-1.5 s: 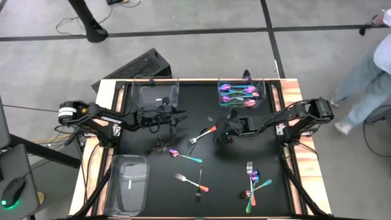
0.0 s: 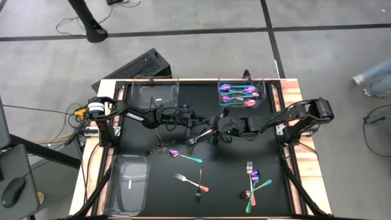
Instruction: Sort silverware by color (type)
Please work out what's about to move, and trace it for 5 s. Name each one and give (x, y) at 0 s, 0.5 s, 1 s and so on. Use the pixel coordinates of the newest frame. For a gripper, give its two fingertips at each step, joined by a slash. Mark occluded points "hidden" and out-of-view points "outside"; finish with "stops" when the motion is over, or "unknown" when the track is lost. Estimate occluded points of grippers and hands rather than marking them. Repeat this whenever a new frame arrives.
orange-handled silver fork: (206, 124) hidden hidden hidden hidden hidden (163, 92) stops
left gripper: (208, 122)/(208, 119) (194, 108)/(191, 104) (180, 93)/(175, 89) (173, 88)/(168, 82) (177, 94)/(172, 88) (180, 101)/(177, 93) (183, 106)/(180, 97) (183, 107)/(181, 98) (186, 112)/(185, 103) (192, 124)/(195, 115) (193, 126)/(196, 121)
right gripper: (206, 125)/(207, 122) (208, 126)/(210, 121) (210, 127)/(212, 119) (210, 128)/(212, 121) (208, 132)/(209, 125) (205, 135)/(205, 130) (204, 139)/(204, 135) (204, 141)/(205, 138) (204, 137)/(205, 134) (204, 131)/(204, 128) (202, 131)/(203, 127)

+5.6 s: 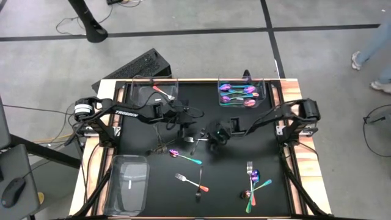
orange-handled silver fork: (203, 139) (203, 139) (202, 138) (202, 137) (207, 132) (207, 123) (204, 117) (201, 114) (195, 108) (181, 87) (169, 80)
black fork: (197, 141) (197, 141) (197, 140) (197, 140) (205, 136) stops
left gripper: (192, 126)/(197, 122) (192, 124)/(196, 118) (192, 119)/(195, 113) (193, 117)/(193, 111) (193, 113)/(192, 108) (195, 114)/(194, 107) (197, 114)/(197, 107) (198, 113)/(198, 109) (197, 108)/(196, 106) (181, 87)/(179, 84) (170, 80)/(168, 78)
right gripper: (206, 140)/(206, 133) (203, 142)/(203, 135) (202, 141)/(202, 134) (203, 140)/(203, 136) (206, 132)/(207, 130) (206, 124)/(207, 122) (205, 119)/(206, 117) (202, 117)/(203, 115) stops

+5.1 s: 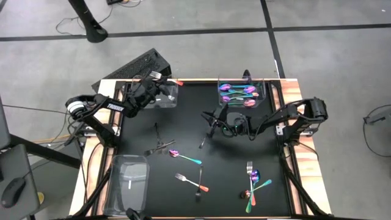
orange-handled silver fork: (163, 92) (159, 93) (155, 93) (152, 94) stops
orange-handled silver fork: (167, 79) (164, 81) (162, 82) (158, 83) (150, 81) (145, 85) (145, 88) stops
clear plastic container: (155, 92) (151, 92) (146, 93) (143, 93) stops
left gripper: (168, 79)/(166, 77) (166, 81)/(164, 79) (163, 82)/(161, 80) (160, 83)/(158, 81) (152, 81)/(150, 79) (146, 85)/(143, 83) (146, 88)/(139, 84) (151, 91)/(143, 85) (158, 94)/(151, 87) (164, 102)/(160, 94) (167, 112)/(165, 103)
right gripper: (201, 116)/(203, 112) (201, 116)/(203, 112) (201, 117)/(203, 112) (201, 117)/(204, 113) (201, 117)/(204, 113) (202, 118)/(204, 113) (202, 118)/(205, 114) (205, 119)/(207, 114) (209, 119)/(211, 114) (210, 120)/(212, 116) (217, 132)/(220, 128)

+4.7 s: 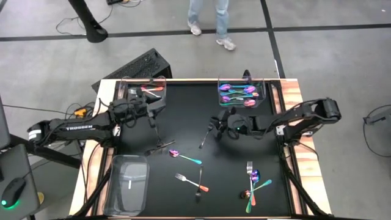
orange-handled silver fork: (251, 183) (251, 183) (251, 183) (251, 183) (252, 182) (254, 181) (255, 180) (239, 155) (226, 139) (219, 136) (216, 134)
large iridescent spoon: (252, 189) (252, 189) (252, 189) (252, 189) (251, 187) (250, 185) (249, 183) (241, 182) (237, 181) stops
small iridescent spoon: (255, 189) (255, 189) (255, 189) (255, 189) (256, 193) (256, 196) (256, 199) stops
left gripper: (166, 106)/(164, 98) (167, 115)/(165, 106) (168, 124)/(167, 114) (169, 133)/(169, 123) (171, 130)/(171, 120) (174, 127)/(173, 117) (177, 123)/(175, 114) (196, 128)/(196, 118) (208, 130)/(209, 121) (211, 130)/(212, 123) (213, 129)/(214, 124)
right gripper: (210, 121)/(212, 117) (222, 140)/(226, 136) (234, 158)/(239, 154) (247, 177)/(253, 172) (249, 174)/(254, 171) (251, 171)/(255, 169) (254, 169)/(256, 167) (240, 146)/(242, 144) (227, 127)/(228, 124) (220, 119)/(220, 116) (218, 119)/(218, 116)

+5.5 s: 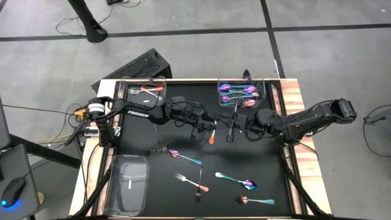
left gripper: (216, 128)/(216, 125) (216, 128)/(216, 125) (216, 128)/(216, 125) (216, 128)/(216, 125) (195, 110)/(195, 108) (177, 98)/(176, 96) (163, 92)/(161, 90) (157, 89)/(155, 87) (157, 92)/(155, 90) (148, 92)/(147, 89) (147, 92)/(145, 90)
right gripper: (215, 119)/(216, 116) (214, 119)/(215, 116) (214, 119)/(215, 116) (213, 119)/(215, 116) (220, 108)/(224, 102) (225, 103)/(229, 94) (224, 104)/(230, 95) (222, 108)/(227, 100) (221, 111)/(225, 103) stops

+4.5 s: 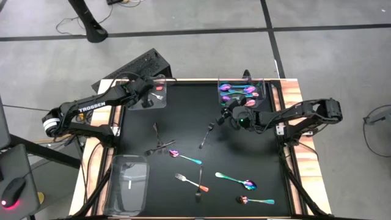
left gripper: (148, 92)/(147, 89) (147, 92)/(145, 90) (148, 95)/(144, 89) (159, 100)/(156, 92) (173, 119)/(171, 112) (178, 132)/(178, 126) (177, 135)/(176, 129) (176, 137)/(175, 131) stops
right gripper: (221, 111)/(225, 103) (220, 112)/(225, 103) (220, 112)/(225, 103) (212, 114)/(216, 109) (200, 138)/(202, 133) (193, 162)/(195, 156) (192, 176)/(194, 169) (191, 187)/(194, 180) (192, 186)/(195, 180) (193, 183)/(196, 176) (194, 188)/(196, 182)

